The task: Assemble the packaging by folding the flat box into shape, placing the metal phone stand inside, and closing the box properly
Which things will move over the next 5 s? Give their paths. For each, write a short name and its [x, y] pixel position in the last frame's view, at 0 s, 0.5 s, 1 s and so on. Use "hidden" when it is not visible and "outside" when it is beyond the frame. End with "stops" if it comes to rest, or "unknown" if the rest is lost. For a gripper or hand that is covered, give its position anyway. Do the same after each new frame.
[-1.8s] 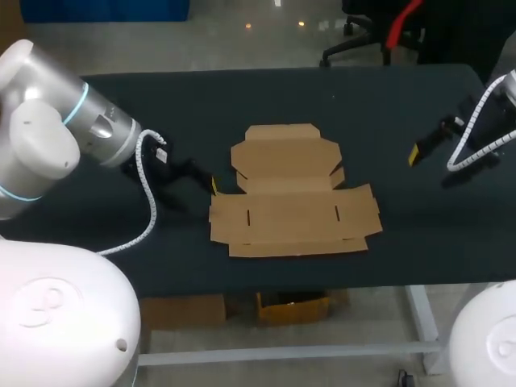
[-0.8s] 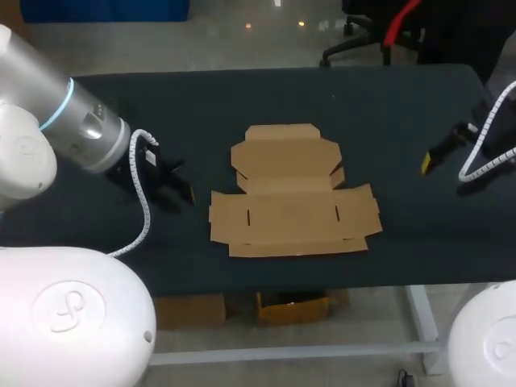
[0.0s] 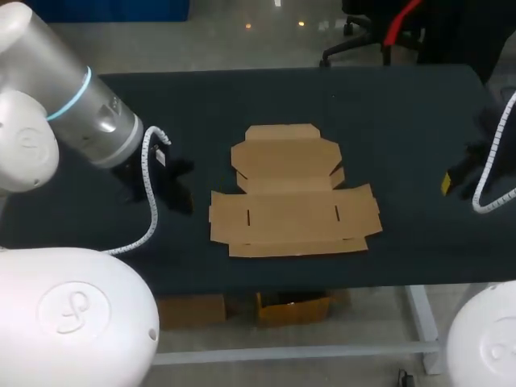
robot's left gripper: [187, 205] [188, 217] [185, 224] [184, 225] [193, 238] [202, 244] [207, 243] [209, 242] stops
robot's right gripper: [459, 190] [447, 199] [442, 213] [441, 214] [433, 224] [421, 239] [410, 245] [400, 245] [392, 248] [387, 248] [381, 245]

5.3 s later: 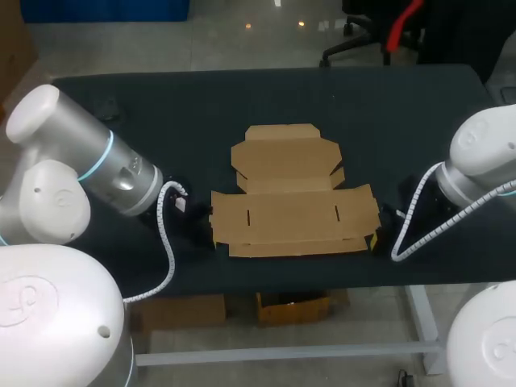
robot's left gripper: [210, 241] [211, 243] [210, 247] [216, 252] [217, 254] [219, 254] [221, 251] stops

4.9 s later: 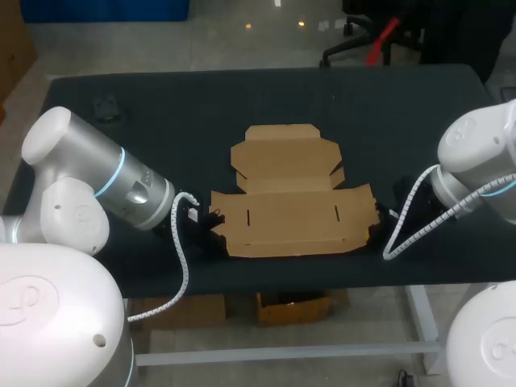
robot's left gripper: [224, 251] [224, 251] [226, 250] [227, 247] [229, 247] [233, 249] [237, 250] [239, 249] [241, 246] [244, 245] [246, 244]
robot's right gripper: [371, 244] [369, 243] [368, 242] [367, 242] [366, 242] [364, 242] [365, 241] [363, 238] [362, 238] [360, 238] [355, 236]

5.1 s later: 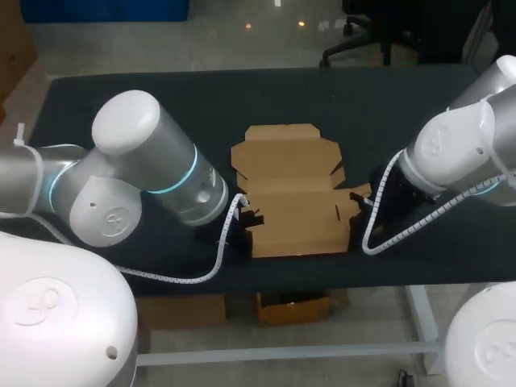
robot's left gripper: [245, 244] [244, 238] [246, 241] [250, 243] [253, 243] [255, 244] [258, 245] [260, 246] [262, 247] stops
robot's right gripper: [355, 236] [354, 236] [353, 237] [350, 238] [348, 240] [346, 240] [345, 243] [343, 245] [342, 246] stops

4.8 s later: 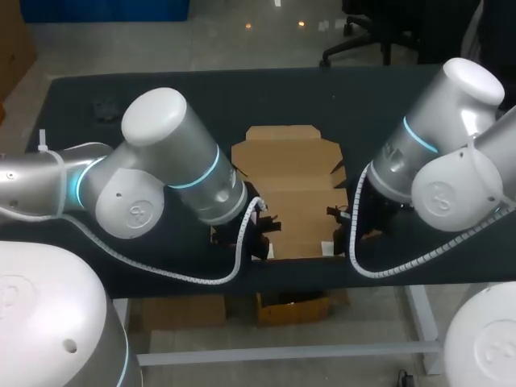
robot's left gripper: [262, 251] [261, 248] [252, 239] [242, 237] [232, 229] [222, 222] [215, 216] [203, 211] [204, 210] [197, 203] [188, 188]
robot's right gripper: [341, 250] [343, 245] [360, 242] [375, 238] [392, 229] [402, 220] [412, 215] [419, 214] [419, 213] [434, 206] [431, 184]

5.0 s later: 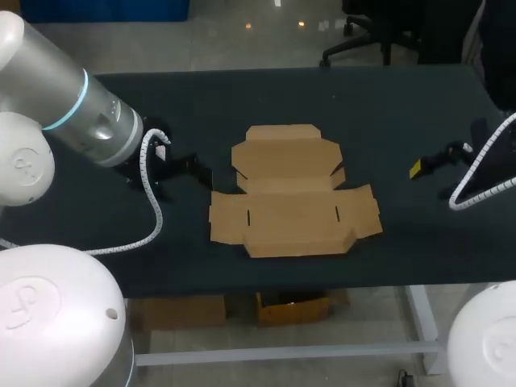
flat brown cardboard box: [293, 196] [293, 196] [293, 196] [293, 196] [293, 196] [293, 196] [293, 196] [293, 195] [293, 194] [295, 188] [300, 181]
robot's left gripper: [188, 188] [189, 173] [193, 161] [190, 152] [188, 145] [187, 145] [183, 145] [179, 146] [177, 146] [180, 142] [185, 141]
robot's right gripper: [431, 184] [410, 169] [399, 160] [380, 150] [362, 146] [351, 150] [344, 152] [336, 154] [334, 152] [338, 145] [347, 134]

